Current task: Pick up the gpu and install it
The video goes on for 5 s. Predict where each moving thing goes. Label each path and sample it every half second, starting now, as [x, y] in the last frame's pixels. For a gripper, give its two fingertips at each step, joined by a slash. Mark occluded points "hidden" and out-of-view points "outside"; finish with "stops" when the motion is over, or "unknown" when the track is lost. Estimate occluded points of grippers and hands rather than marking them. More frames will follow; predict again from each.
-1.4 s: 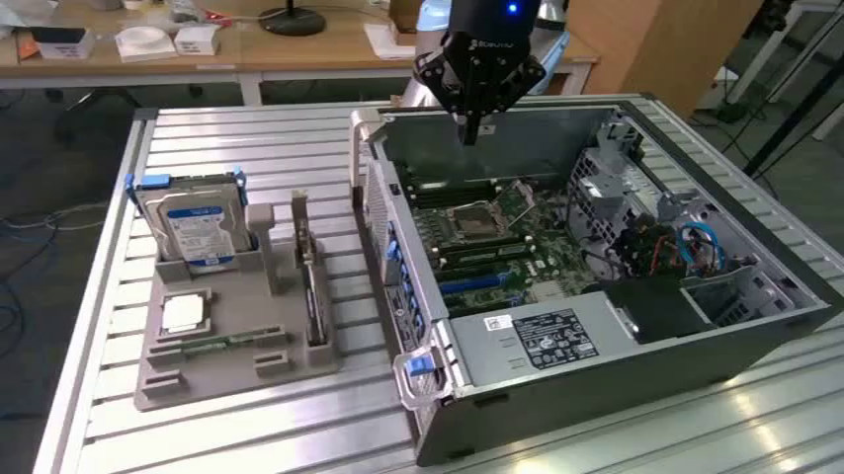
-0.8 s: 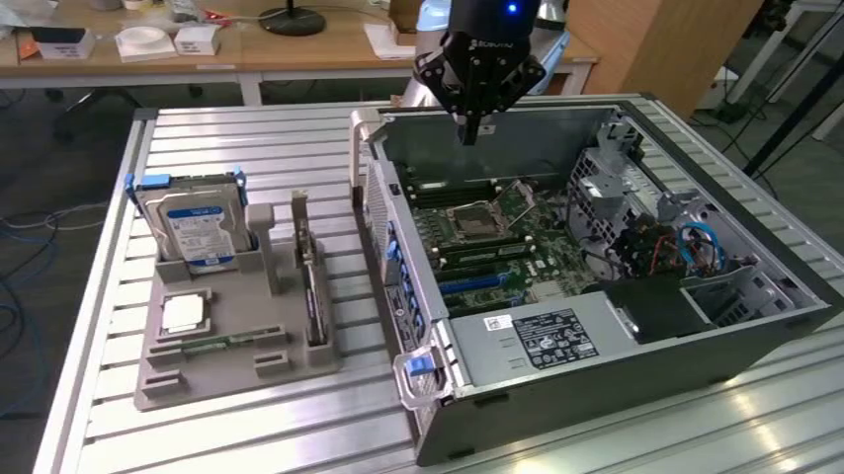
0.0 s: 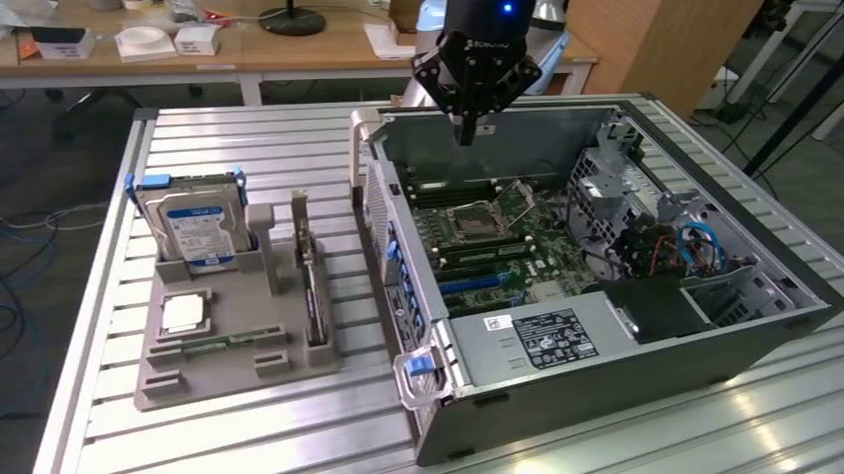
gripper: [461, 142]/[461, 142] [459, 142]/[458, 142] [456, 142]/[456, 142] [455, 142]/[454, 142] [452, 143]/[452, 143] [450, 143]/[449, 143] [447, 143]/[447, 143] [446, 143]/[445, 143] [443, 144]/[443, 144] stops

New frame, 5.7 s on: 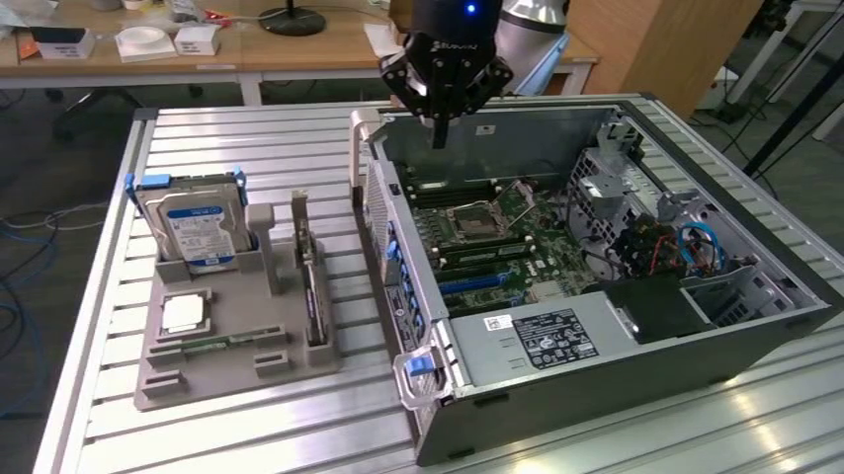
gripper: [435, 145]/[434, 145] [432, 145]/[431, 145] [429, 145]/[428, 145] [426, 146]/[426, 146] [423, 146]/[423, 146] [421, 146]/[420, 146] [418, 147]/[417, 147] [415, 147]/[414, 147] [412, 148]/[411, 148] stops

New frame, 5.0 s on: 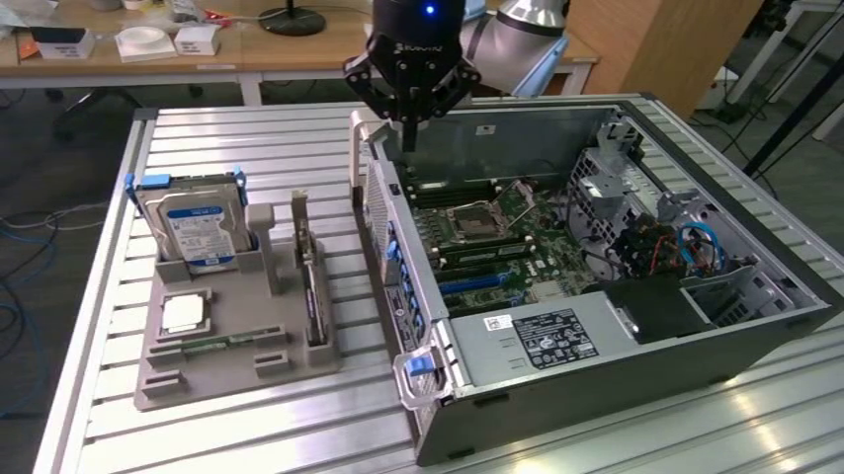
gripper: [405, 148]/[405, 148] [402, 149]/[401, 149] [397, 149]/[396, 149] [392, 150]/[391, 150] [386, 150]/[385, 150] [380, 151]/[380, 151] [375, 152]/[375, 152] [370, 153]/[370, 153] [365, 154]/[365, 154] [360, 154]/[359, 154] [355, 155]/[354, 155]

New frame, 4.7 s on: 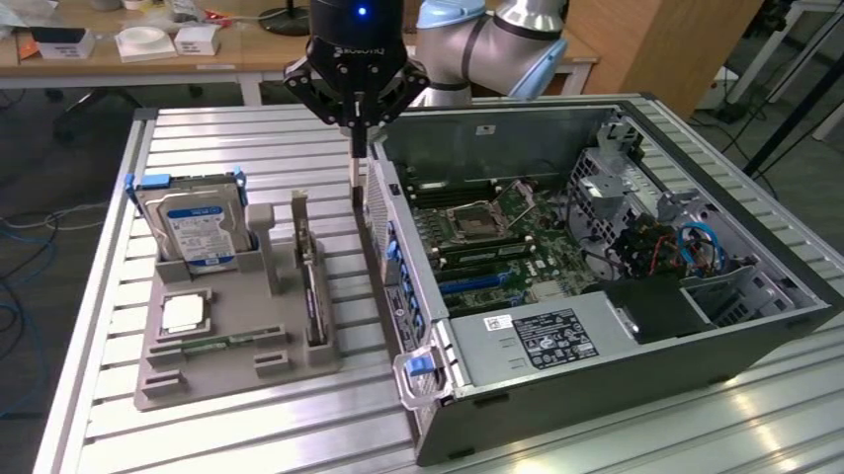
gripper: [358, 155]/[357, 155] [353, 155]/[352, 155] [348, 156]/[348, 156] [344, 156]/[344, 156] [340, 157]/[339, 157] [336, 157]/[335, 157] [331, 158]/[331, 158] [327, 158]/[326, 158] [323, 159]/[322, 159] [318, 159]/[318, 159] [315, 160]/[314, 160]

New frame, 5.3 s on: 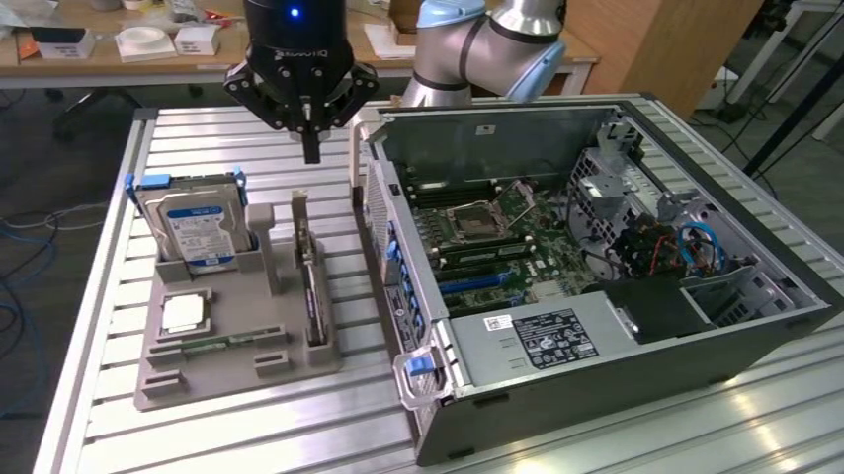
gripper: [312, 160]/[312, 160] [308, 161]/[308, 161] [304, 161]/[303, 161] [298, 162]/[298, 162] [294, 162]/[294, 163] [294, 163]/[293, 163] [294, 163]/[293, 163] [294, 163]/[292, 163] [306, 162]/[280, 163] stops

